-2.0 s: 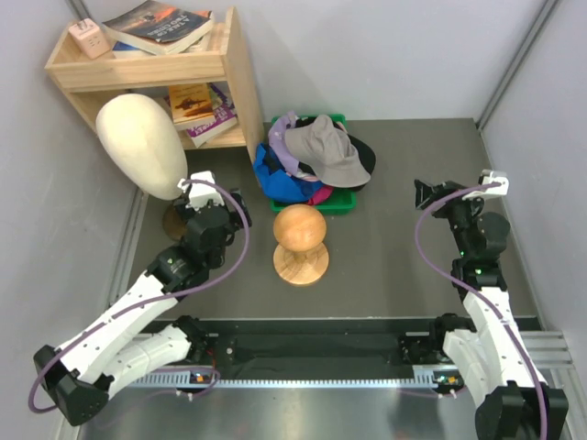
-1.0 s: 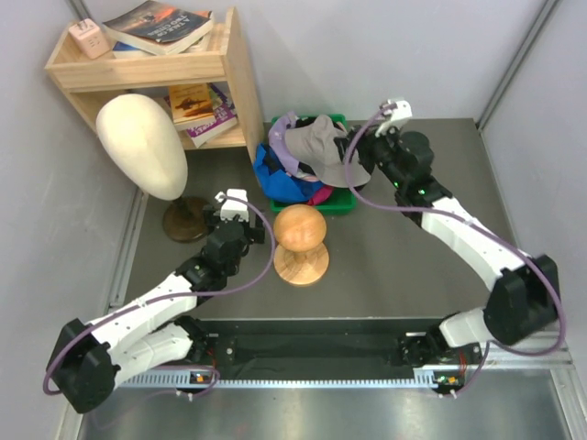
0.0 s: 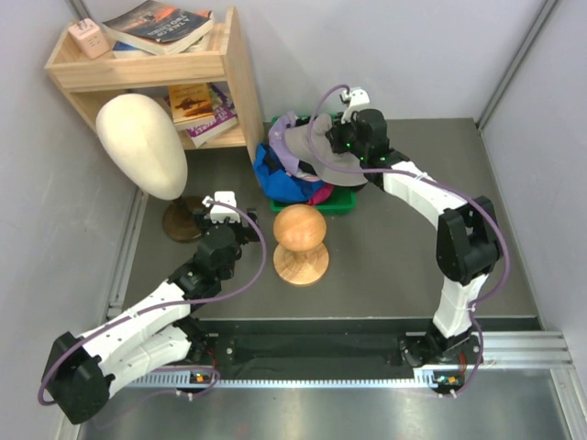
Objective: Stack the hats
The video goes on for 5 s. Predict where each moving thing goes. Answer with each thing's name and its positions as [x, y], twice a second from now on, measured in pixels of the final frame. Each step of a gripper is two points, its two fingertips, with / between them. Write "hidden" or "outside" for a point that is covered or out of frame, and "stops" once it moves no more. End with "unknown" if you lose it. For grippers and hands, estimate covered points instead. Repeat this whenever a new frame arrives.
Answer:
grey bucket hat: [326, 151] [315, 121] [305, 131] [306, 139] [304, 151] [263, 124] [232, 119] [204, 116] [176, 114] [151, 113] [147, 122]
robot's left gripper: [218, 214]/[252, 214] [223, 207]/[256, 207] [238, 171]/[269, 174] [256, 143]/[284, 151] [273, 138]/[273, 138] [255, 95]/[255, 95] [208, 75]/[208, 75] [168, 79]/[168, 79] [128, 81]/[128, 81] [105, 101]/[105, 101] [99, 130]/[99, 130]
robot's right gripper: [326, 134]/[326, 134] [327, 97]/[327, 97] [323, 111]/[323, 111] [331, 121]/[331, 121] [330, 132]/[330, 132] [323, 147]/[341, 130] [340, 150]/[366, 132] [343, 151]/[372, 134] [344, 151]/[372, 134] [345, 150]/[374, 133] [349, 149]/[379, 132]

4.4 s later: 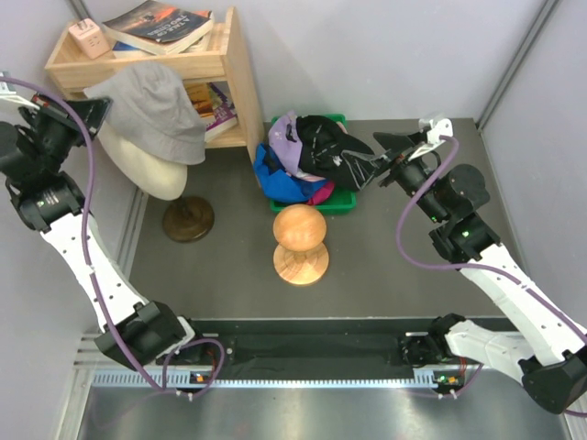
grey bucket hat: [151, 112] [147, 121] [143, 131] [140, 140] [142, 137] [142, 142] stops
robot's left gripper: [106, 97]/[106, 97] [99, 126]/[99, 126] [107, 152]/[107, 152] [116, 170]/[116, 170] [115, 180]/[119, 176] [114, 215]/[137, 191] [147, 222]/[171, 207] [173, 213]/[197, 205] [227, 204]/[255, 206] [231, 201]/[261, 205] [231, 209]/[260, 214]
robot's right gripper: [344, 151]/[373, 134] [349, 149]/[379, 132] [350, 149]/[380, 132] [351, 148]/[381, 132] [351, 148]/[382, 132] [349, 155]/[379, 141] [346, 160]/[376, 148] [348, 155]/[377, 151] [362, 161]/[385, 164] [357, 163]/[374, 166] [363, 162]/[366, 162]

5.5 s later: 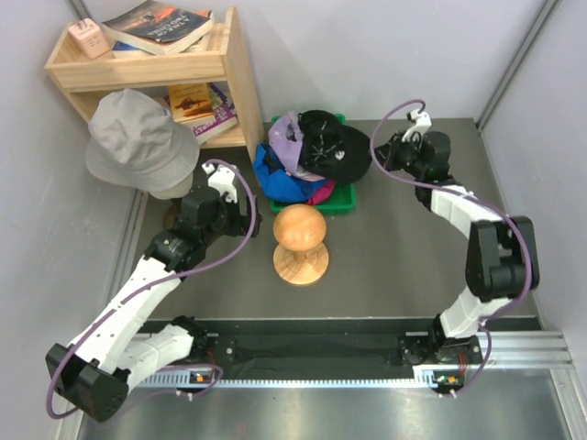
black baseball cap: [334, 148] [333, 167] [322, 205] [310, 223] [307, 227] [301, 235] [299, 245] stops
robot's left gripper: [231, 212]/[261, 217] [230, 211]/[259, 216] [229, 211]/[259, 216] [229, 211]/[259, 216] [228, 211]/[259, 216] [229, 211]/[259, 216] [229, 211]/[259, 216] [228, 211]/[259, 216] [227, 211]/[258, 216] [223, 211]/[254, 215] [217, 207]/[249, 213]
robot's right gripper: [370, 151]/[370, 151] [357, 146]/[357, 146] [336, 184]/[336, 184] [310, 216]/[310, 216] [286, 241]/[286, 241] [268, 270]/[268, 270] [261, 291]/[261, 291] [261, 319]/[265, 284] [266, 286]/[283, 246] [325, 156]/[356, 143] [317, 131]/[343, 125]

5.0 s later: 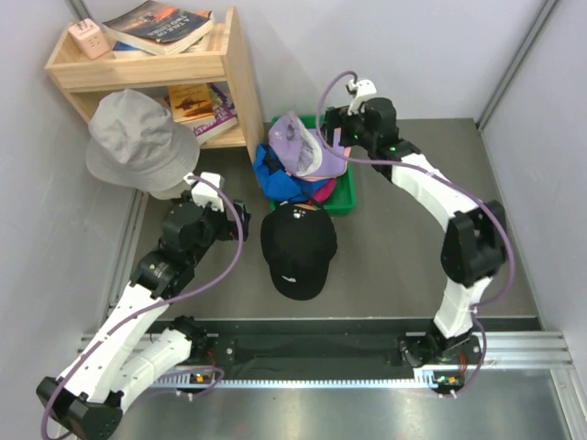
purple baseball cap: [306, 148] [306, 148] [306, 148] [306, 148] [304, 148] [293, 121] [295, 124] [313, 132] [334, 137] [342, 135] [340, 112]
robot's left gripper: [217, 207]/[249, 213] [215, 206]/[248, 213] [212, 206]/[245, 211] [211, 206]/[244, 211] [210, 205]/[243, 210] [207, 204]/[240, 209] [215, 199]/[246, 204] [269, 150]/[300, 158] [315, 109]/[346, 120] [331, 114]/[333, 114] [330, 97]/[330, 97]
robot's right gripper: [318, 132]/[344, 126] [308, 131]/[329, 126] [290, 121]/[307, 117] [278, 129]/[294, 124] [286, 128]/[286, 128] [285, 98]/[285, 98] [287, 94]/[287, 94] [313, 69]/[313, 69] [332, 90]/[332, 89] [330, 104]/[330, 104] [334, 148]/[367, 136]

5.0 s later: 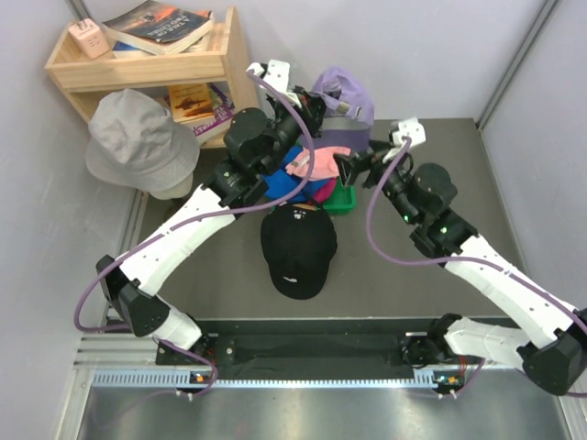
purple baseball cap: [339, 110] [345, 120] [347, 127] [342, 141] [323, 176] [316, 198] [313, 205] [307, 209] [304, 203] [302, 196] [304, 202]
robot's left gripper: [329, 94]/[329, 94] [334, 90]/[334, 90] [332, 96]/[332, 96] [289, 126]/[313, 128] [255, 183]/[284, 185] [230, 206]/[258, 205] [229, 209]/[258, 208] [226, 206]/[256, 206] stops
robot's right gripper: [336, 153]/[369, 141] [353, 178]/[381, 167] [364, 166]/[367, 164] [379, 171]/[379, 171] [365, 207]/[365, 207] [356, 230]/[356, 229] [348, 240]/[349, 240] [341, 233]/[341, 233] [335, 223]/[335, 223] [343, 206]/[343, 206] [329, 225]/[329, 225]

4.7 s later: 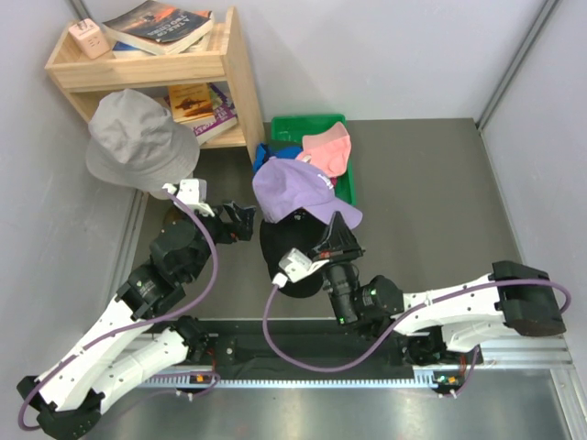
purple baseball cap: [301, 192] [307, 211] [313, 227] [316, 234] [313, 239] [310, 237] [309, 229] [305, 228] [305, 227] [306, 226] [308, 222]
robot's left gripper: [223, 206]/[254, 207] [224, 206]/[255, 207] [241, 207]/[271, 211] [259, 227]/[285, 234] [261, 234]/[285, 241] [265, 242]/[281, 246] [263, 255]/[277, 258] [257, 258]/[272, 262] [241, 235]/[265, 240] [248, 229]/[272, 233] [248, 226]/[273, 231]
robot's right gripper: [335, 211]/[335, 211] [335, 238]/[335, 238] [345, 251]/[345, 251] [350, 260]/[350, 260] [346, 272]/[346, 272] [341, 283]/[354, 268] [337, 243]/[363, 228] [322, 252]/[346, 232] [298, 220]/[319, 206] [294, 219]/[308, 211] [306, 210]/[306, 210]

